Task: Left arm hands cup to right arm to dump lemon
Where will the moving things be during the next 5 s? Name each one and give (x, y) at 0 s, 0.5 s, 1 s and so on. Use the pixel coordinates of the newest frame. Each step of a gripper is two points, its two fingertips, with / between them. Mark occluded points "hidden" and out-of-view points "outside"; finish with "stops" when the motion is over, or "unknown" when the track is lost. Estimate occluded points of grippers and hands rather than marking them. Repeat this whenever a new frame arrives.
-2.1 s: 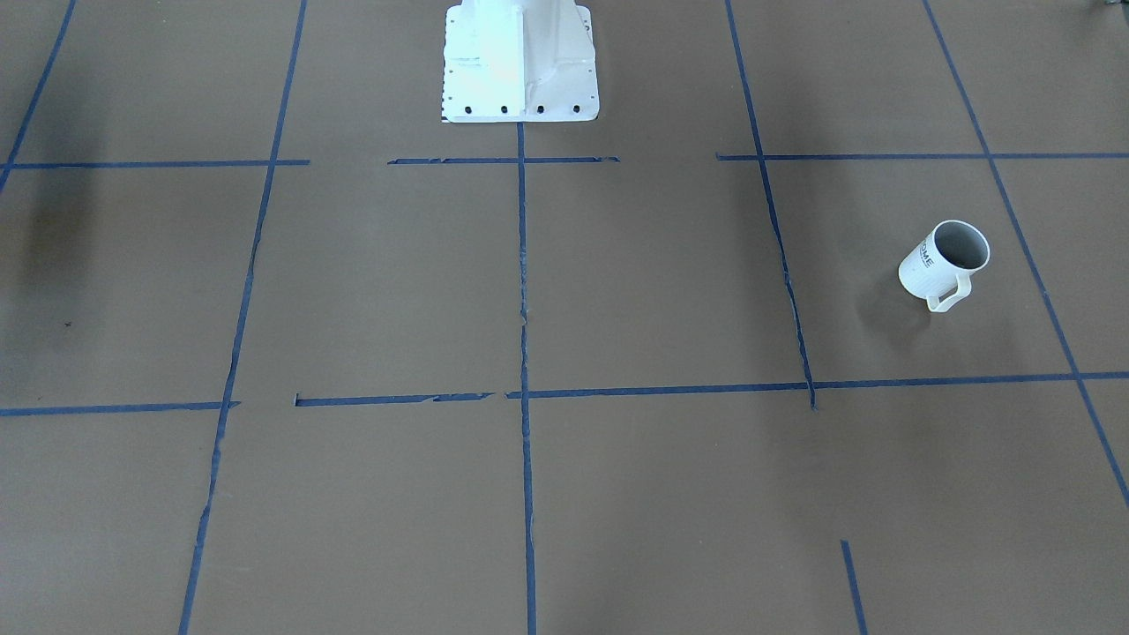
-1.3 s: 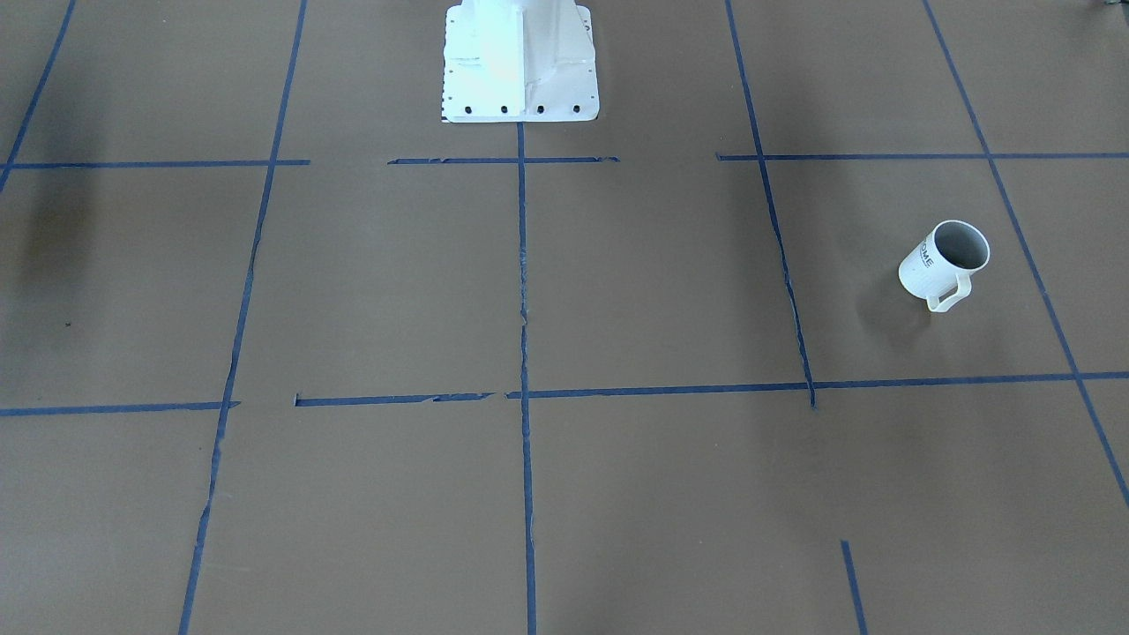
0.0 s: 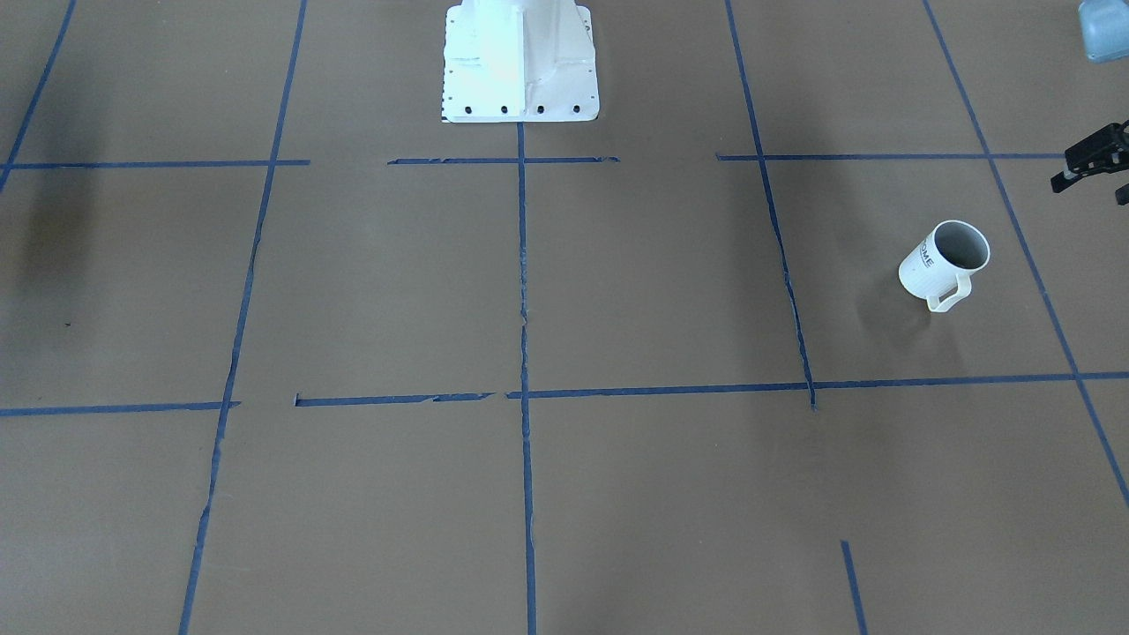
white mug: (944, 265) (944, 265) (944, 265) (922, 266) (871, 270) (814, 275) (720, 287) (626, 299) (552, 304) (526, 293) (501, 257)
yellow-green lemon: hidden hidden hidden hidden hidden hidden hidden hidden (553, 300) (524, 292) (499, 256)
robot's left gripper: (1107, 193)/(1049, 182) (1051, 227)/(995, 219) (1017, 245)/(963, 237) (978, 252)/(950, 248) (934, 247)/(932, 247) (843, 259)/(840, 259) (709, 249)/(706, 249) (637, 253)/(634, 253) (584, 283)/(581, 284) (553, 264)/(550, 265) (527, 224)/(524, 225)
robot's right gripper: outside outside outside outside (57, 229)/outside (218, 251)/(152, 285) (343, 240)/(282, 276) (419, 215)/(357, 251) (495, 176)/(432, 207) (512, 173)/(448, 200) (506, 182)/(438, 207)

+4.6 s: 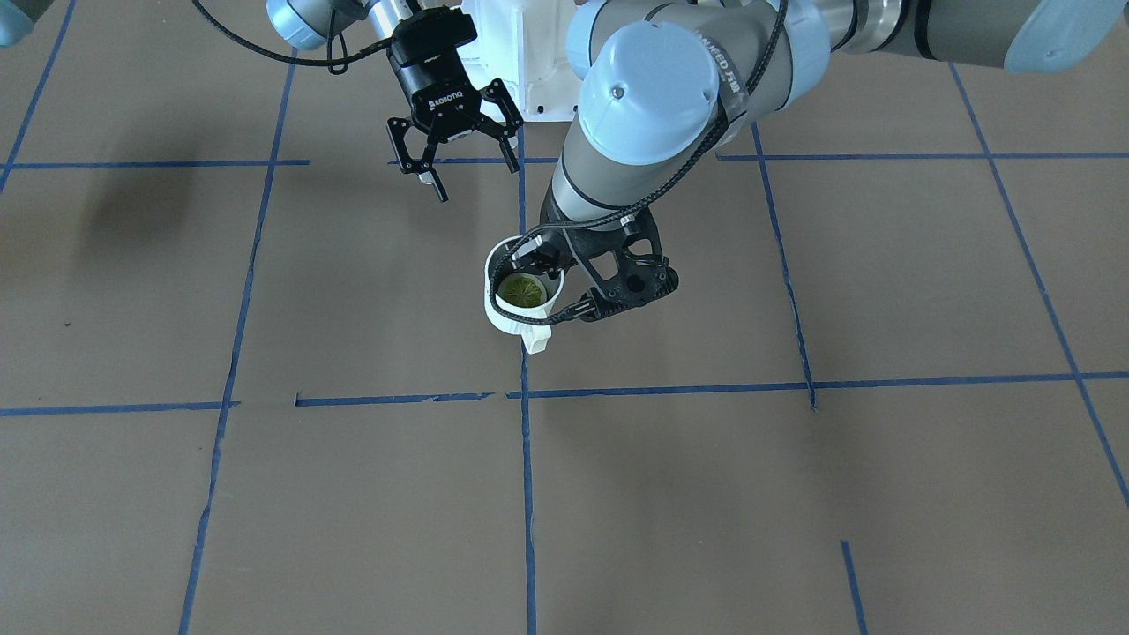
white mug: (522, 291) (497, 251) (478, 219) (472, 207) (466, 196) (464, 200) (373, 202) (267, 203) (161, 205) hidden hidden
yellow-green lemon: (520, 291) (496, 250) (476, 217) (471, 206) (466, 194) (464, 199) hidden hidden hidden hidden hidden
robot's left gripper: (550, 259)/(547, 260) (524, 219)/(521, 220) (507, 194)/(504, 195) (502, 181)/(499, 181) (497, 171)/(494, 171) (506, 154)/(485, 158) (550, 145)/(481, 154) (583, 170)/(513, 180) (594, 179)/(527, 189) (599, 181)/(532, 193) (602, 183)/(536, 194)
robot's right gripper: (511, 174)/(447, 201) (505, 182)/(438, 207) (505, 184)/(437, 209) (504, 188)/(437, 212) (502, 192)/(439, 214) (498, 199)/(438, 220) (473, 207)/(413, 226) (343, 223)/(271, 235) (203, 214)/(131, 230) (76, 223)/(17, 241) outside

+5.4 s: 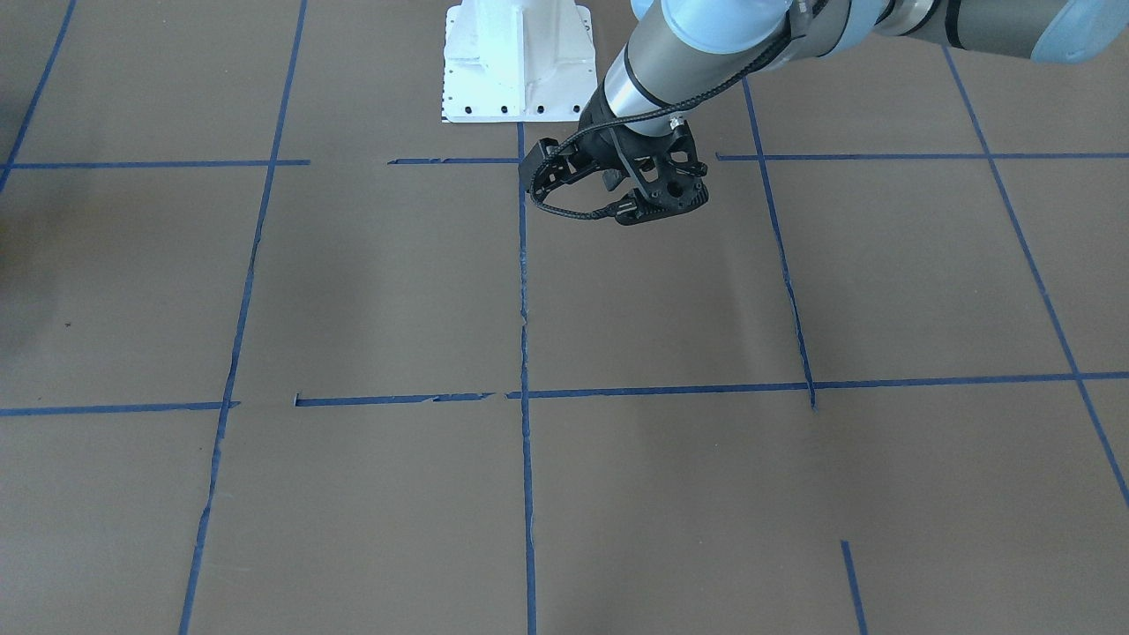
robot's right gripper: outside outside outside outside outside outside outside outside outside outside (118, 317)/(87, 335)

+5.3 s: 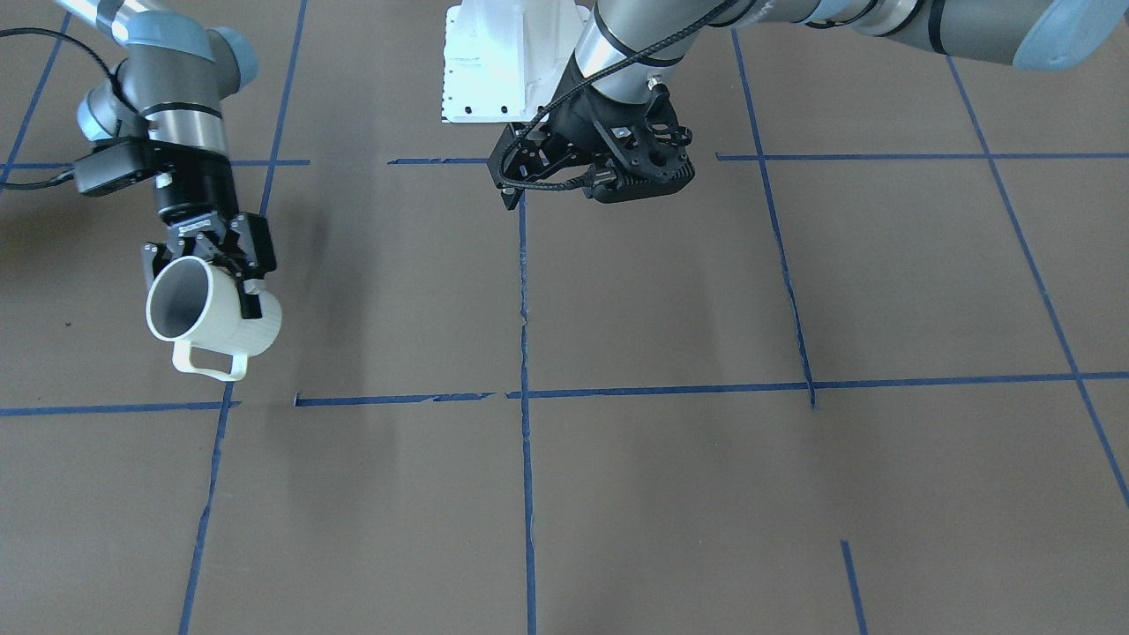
white mug: (213, 314) (285, 296) (356, 278) (417, 262) (422, 258) (423, 256) (425, 254) (424, 251) (451, 245) (547, 232) (644, 219)
robot's left gripper: (582, 188)/(511, 198) (535, 207)/(457, 218) (506, 224)/(428, 238) (486, 219)/(419, 231) (468, 221)/(430, 228) (472, 224)/(435, 231) (458, 228)/(452, 230) (457, 225)/(452, 226) (455, 215)/(451, 215) (491, 200)/(486, 200) (637, 192)/(633, 192)
robot's right gripper: (247, 321)/(190, 337) (403, 300)/(336, 310) (443, 278)/(377, 287) (458, 264)/(391, 271) (460, 262)/(393, 270) (460, 260)/(393, 268) (462, 259)/(395, 266) (468, 255)/(396, 264) (469, 259)/(397, 267) (465, 266)/(394, 273) (454, 269)/(384, 276)

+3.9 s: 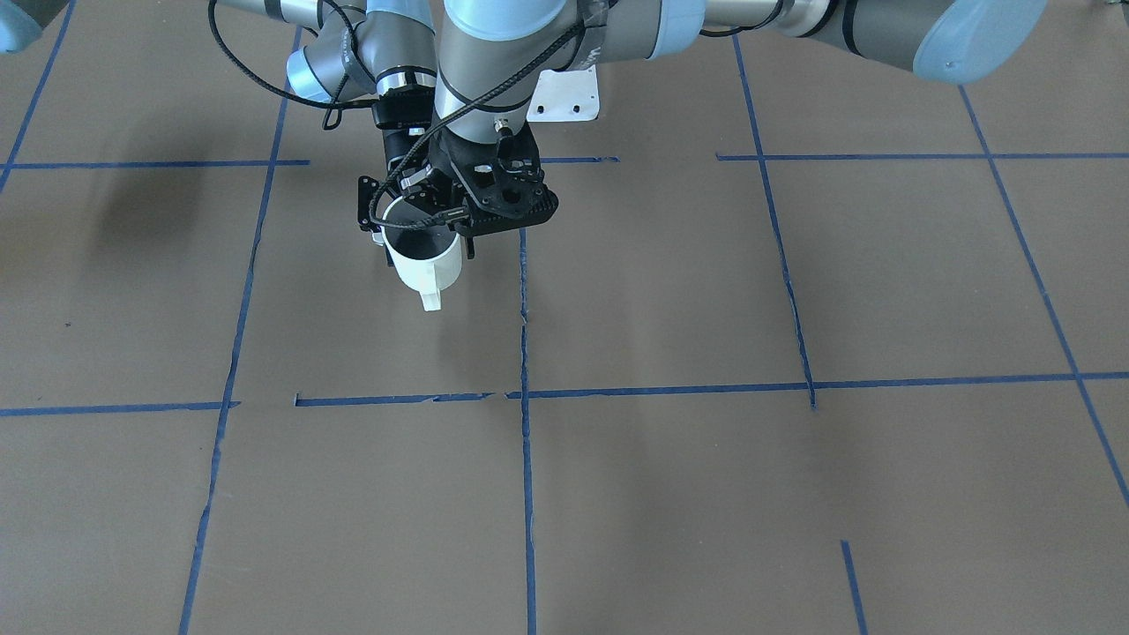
white mug: (423, 249) (520, 236) (616, 223) (719, 216) (861, 247) (928, 270) (941, 274) (935, 267) stops
robot's left gripper: (456, 221)/(452, 222) (468, 202)/(464, 203) (588, 194)/(585, 194) (758, 189)/(754, 189) (912, 219)/(909, 219) (977, 258)/(974, 258) (985, 245)/(983, 246) (963, 244)/(961, 244) (971, 243)/(949, 244) (1031, 235)/(978, 236) outside/(1070, 220)
robot's right gripper: (469, 257)/(396, 265) (466, 265)/(396, 272) (458, 269)/(387, 275) (432, 280)/(360, 287) (363, 300)/(289, 311) (269, 311)/(191, 327) (205, 298)/(121, 313) (136, 288)/(49, 303) (99, 279)/(9, 295) (18, 259)/outside outside

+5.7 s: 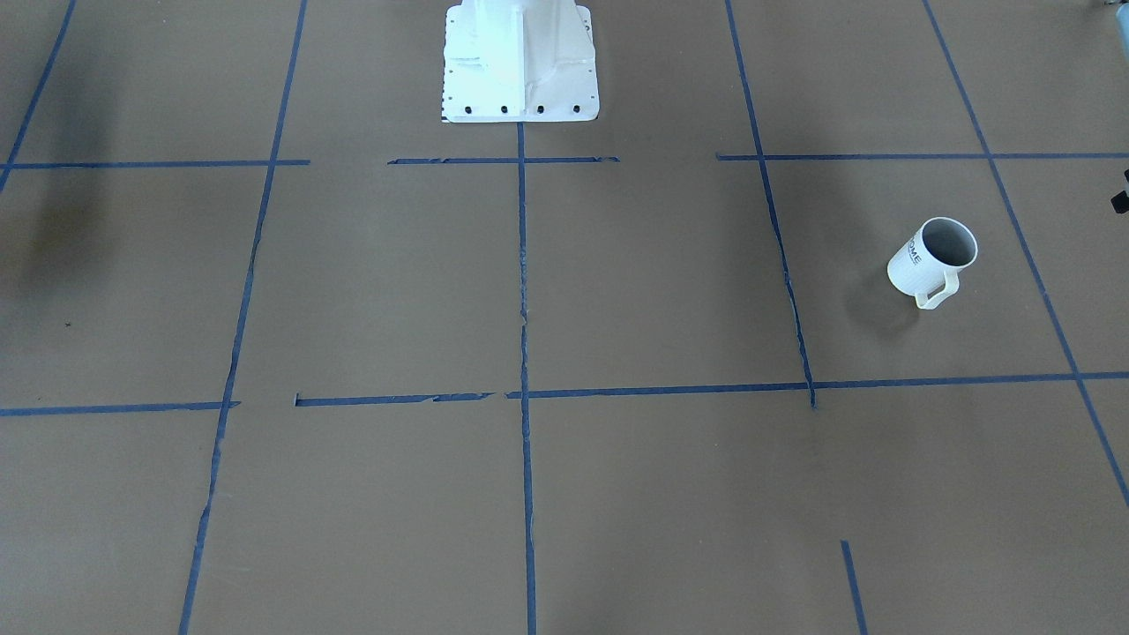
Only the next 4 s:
robot's left gripper: outside/(1111, 201) outside outside/(1126, 185) outside/(1107, 178) outside/(1106, 177) outside/(1108, 176) outside/(1119, 168) stops

